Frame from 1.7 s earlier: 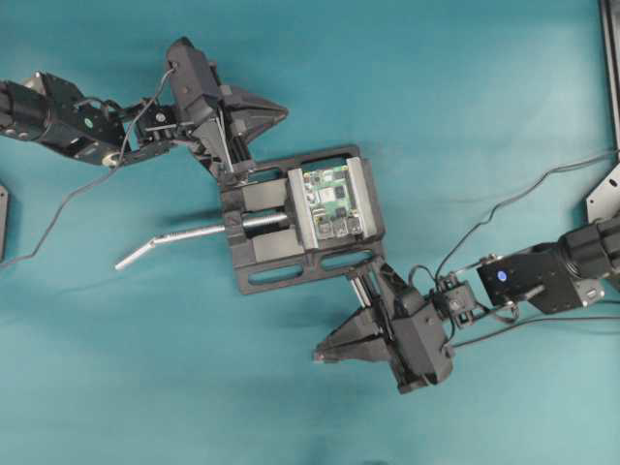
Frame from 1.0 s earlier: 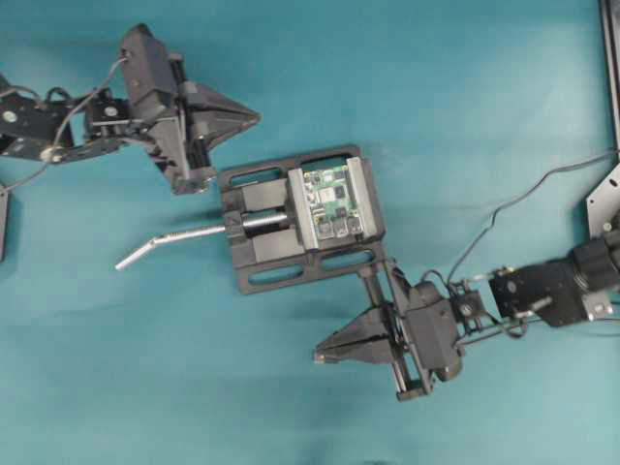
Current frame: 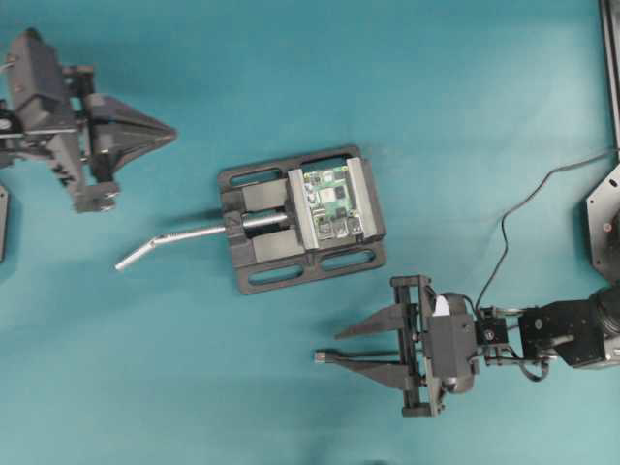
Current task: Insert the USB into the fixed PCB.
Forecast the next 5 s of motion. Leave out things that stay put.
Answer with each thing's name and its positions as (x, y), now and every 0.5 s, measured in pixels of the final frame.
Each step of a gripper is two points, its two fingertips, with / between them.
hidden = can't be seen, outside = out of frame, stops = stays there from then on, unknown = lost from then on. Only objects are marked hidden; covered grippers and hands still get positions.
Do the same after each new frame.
black USB plug: (327, 357) (327, 357) (327, 357) (327, 357) (327, 358) (327, 360) (327, 351) (324, 323) (333, 297) (350, 278) (360, 276)
robot's left gripper: (161, 130)/(163, 139) (81, 148)/(83, 157) (64, 151)/(65, 160) (68, 153)/(69, 161) (68, 158)/(69, 167) stops
robot's right gripper: (337, 369)/(336, 333) (332, 385)/(330, 341) (334, 376)/(334, 333) (334, 377)/(334, 334) (333, 376)/(333, 337) (333, 368)/(333, 349) (329, 354)/(330, 337) (327, 326)/(333, 309) (332, 308)/(343, 294) (342, 288)/(357, 279) (354, 287)/(371, 282)

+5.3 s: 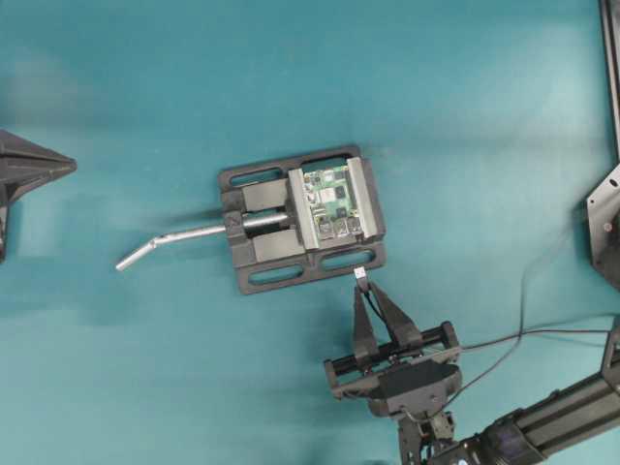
black USB plug: (362, 280) (364, 276) (365, 272) (362, 263) (360, 255) (360, 251) (360, 247) stops
robot's right gripper: (354, 290)/(371, 285) (356, 285)/(373, 281) (357, 282)/(374, 278) (353, 271)/(370, 268) (352, 265)/(370, 262) (351, 261)/(369, 257) (351, 258)/(368, 255) (353, 254)/(370, 251) stops

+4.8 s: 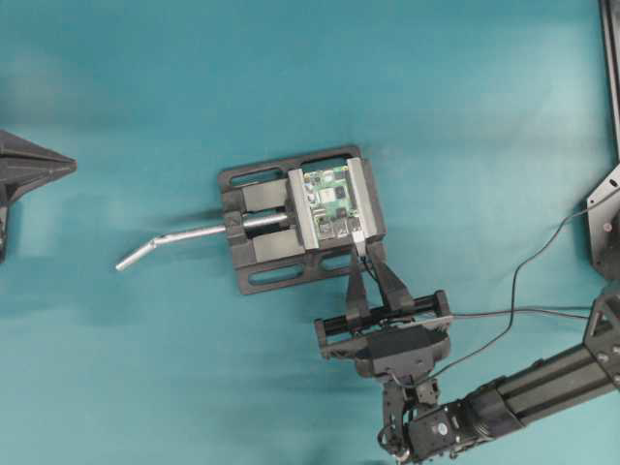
robot's right gripper: (352, 251)/(369, 248) (353, 248)/(370, 246) (350, 247)/(368, 244) (351, 245)/(368, 241) (350, 241)/(367, 238) (350, 232)/(367, 229) (348, 233)/(365, 229) (342, 236)/(359, 232) (341, 234)/(358, 230) (341, 234)/(358, 230) (338, 238)/(365, 232)

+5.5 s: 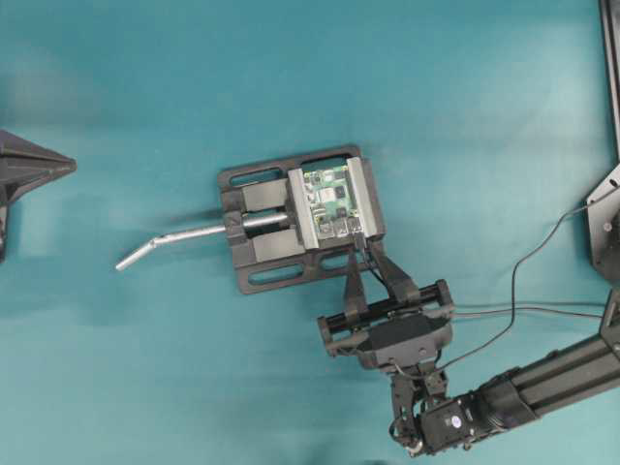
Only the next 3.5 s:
robot's right gripper: (343, 251)/(371, 244) (347, 257)/(393, 242) (355, 274)/(404, 240) (411, 277)/(440, 223) (513, 211)/(519, 164) (541, 193)/(545, 141) (514, 148)/(538, 92) unknown

